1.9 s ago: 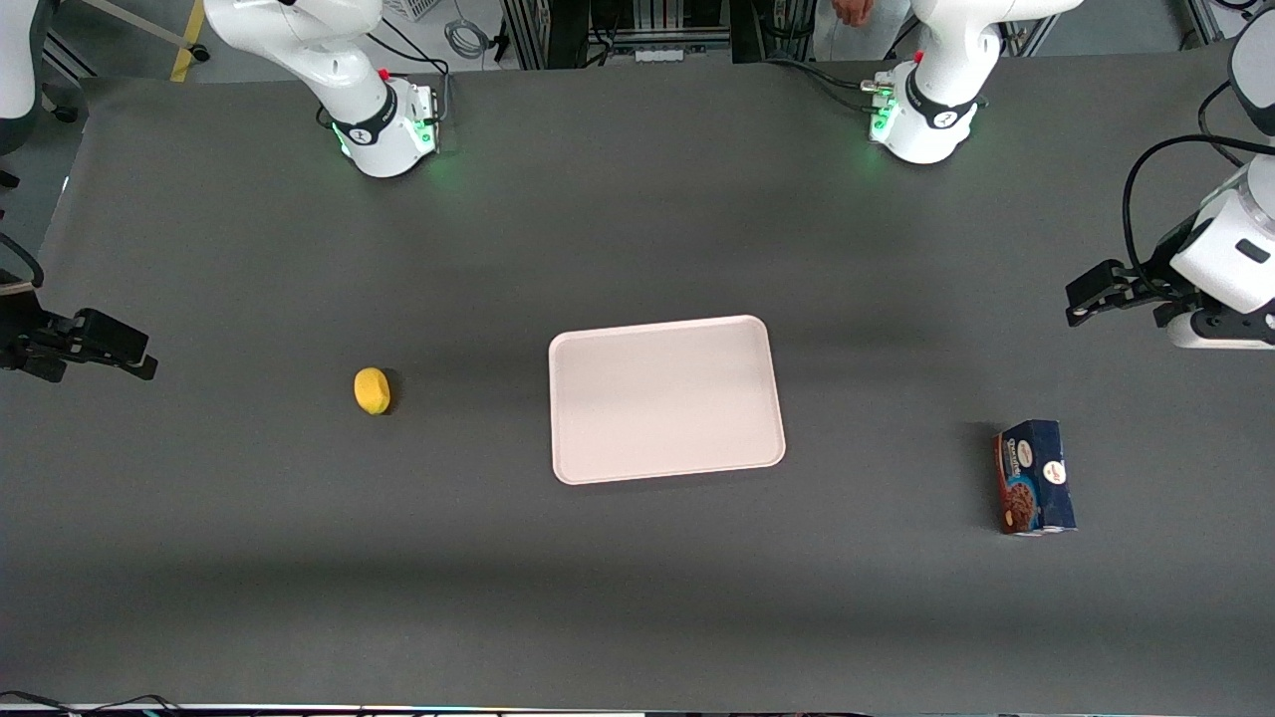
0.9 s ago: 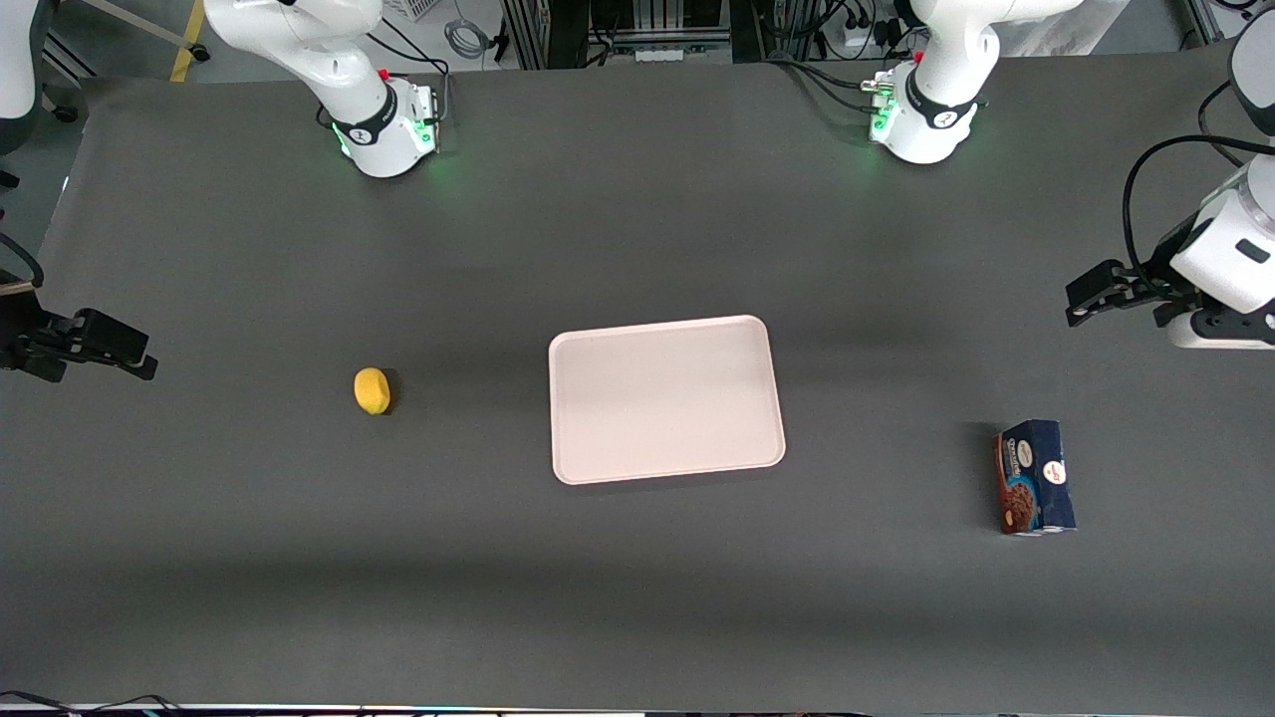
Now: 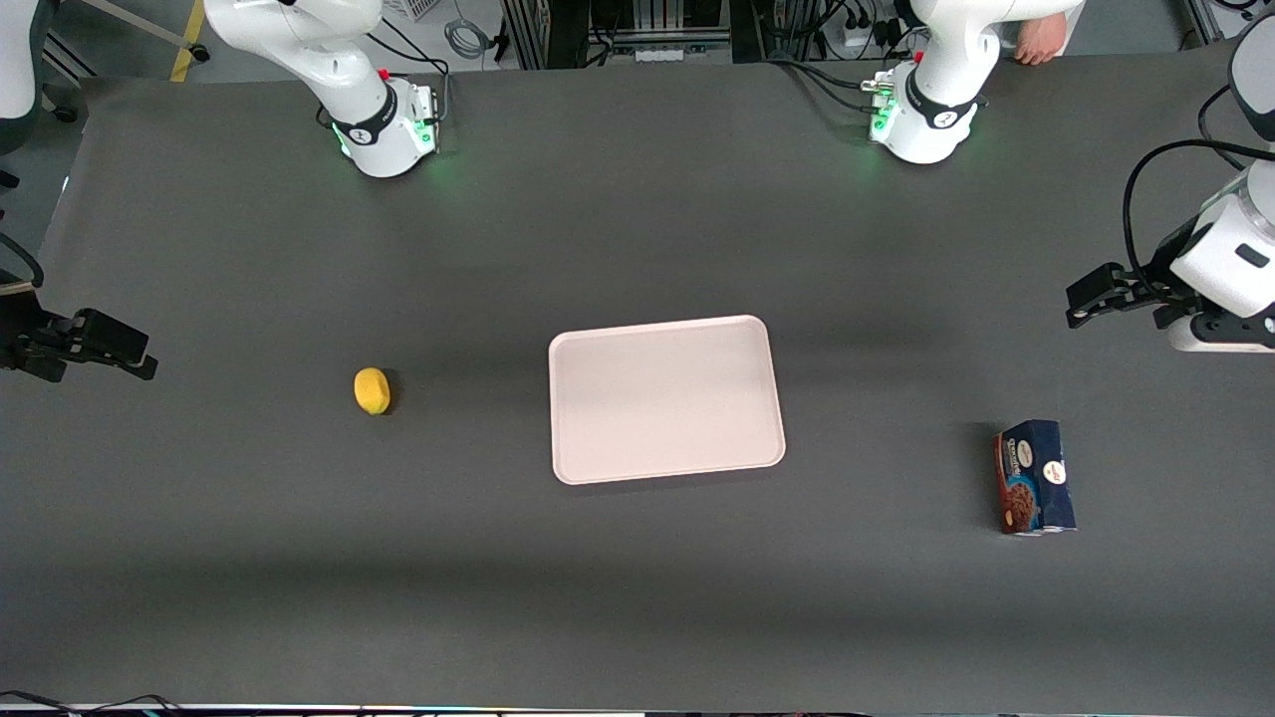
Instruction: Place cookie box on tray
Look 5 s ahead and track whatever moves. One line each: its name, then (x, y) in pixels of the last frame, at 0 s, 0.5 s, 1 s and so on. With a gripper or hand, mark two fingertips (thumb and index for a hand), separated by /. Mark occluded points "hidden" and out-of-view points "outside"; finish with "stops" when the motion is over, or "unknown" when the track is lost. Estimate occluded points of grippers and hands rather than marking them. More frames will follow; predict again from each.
right gripper: (1070, 319)/(1102, 309) (1060, 361)/(1094, 353) (1034, 404)/(1072, 398) (1012, 444)/(1052, 442) (1016, 458)/(1054, 456) (1010, 464)/(1046, 462) (1004, 464)/(1040, 462) (1003, 464)/(1039, 462) (1006, 466)/(1043, 462) stops
human hand: (1018, 54)/(1028, 64) (1038, 38)/(1044, 50) (1026, 28)/(1038, 34) outside outside outside outside outside outside outside outside

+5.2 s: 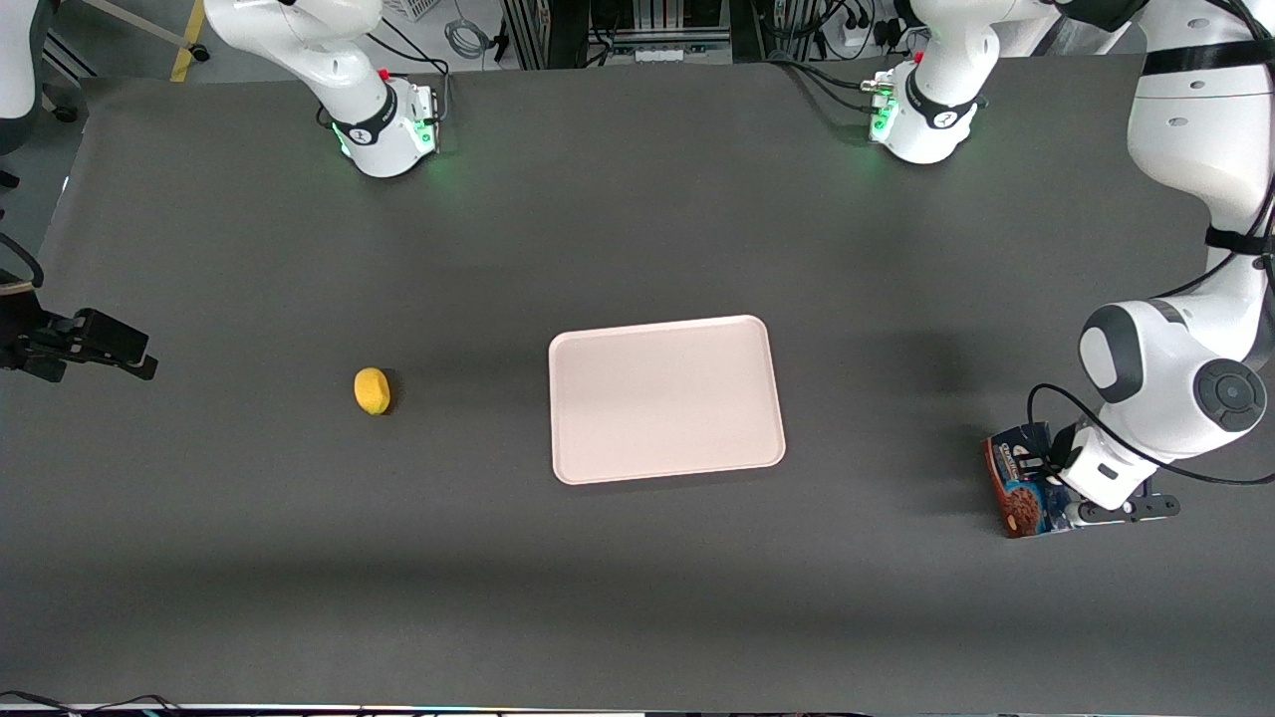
blue cookie box: (1030, 480) (1096, 480) (1169, 432) (1062, 404) (877, 370) (767, 363) (747, 374) (724, 379) (732, 382) stops
right gripper: (1016, 470)/(1038, 466) (1074, 466)/(1096, 464) (1142, 414)/(1165, 412) (1041, 388)/(1065, 385) (867, 358)/(890, 353) (753, 353)/(777, 347) (735, 363)/(759, 358) (712, 369)/(737, 367) (718, 375)/(744, 373) stops

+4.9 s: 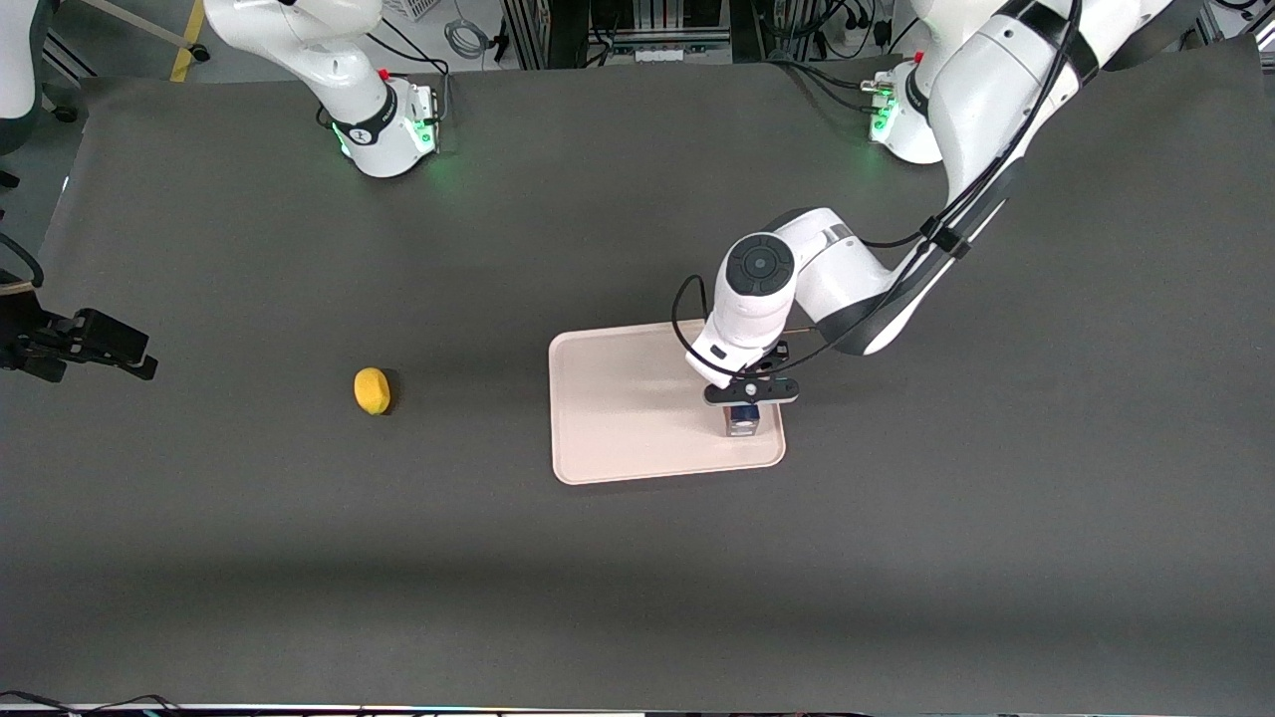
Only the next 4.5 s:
right gripper: (725, 376)/(751, 374) (725, 382)/(751, 380) (715, 382)/(761, 378) (718, 370)/(769, 366) (744, 327)/(799, 327) (914, 283)/(970, 275) (1084, 275)/(1124, 261) (1080, 271)/(1116, 255) stops

